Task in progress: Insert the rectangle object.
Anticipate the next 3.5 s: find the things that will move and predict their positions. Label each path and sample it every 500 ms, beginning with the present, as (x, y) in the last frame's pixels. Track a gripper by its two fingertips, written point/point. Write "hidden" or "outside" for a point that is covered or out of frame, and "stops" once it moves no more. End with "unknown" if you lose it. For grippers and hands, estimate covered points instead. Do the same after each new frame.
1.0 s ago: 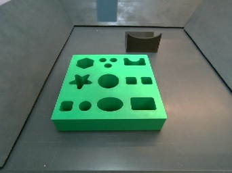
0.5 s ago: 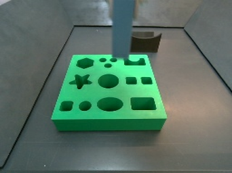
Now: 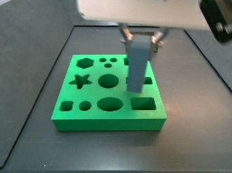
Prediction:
blue rectangular block: (138, 64) (138, 77) (137, 85) (138, 84) (141, 83) (143, 85) (146, 87) (145, 96)
robot gripper: (128, 55)/(151, 57) (130, 64)/(150, 72) (132, 69)/(148, 82) (134, 68)/(148, 82) (140, 69)/(150, 84) (145, 72)/(153, 88) (150, 76)/(155, 93) (149, 91)/(153, 106)

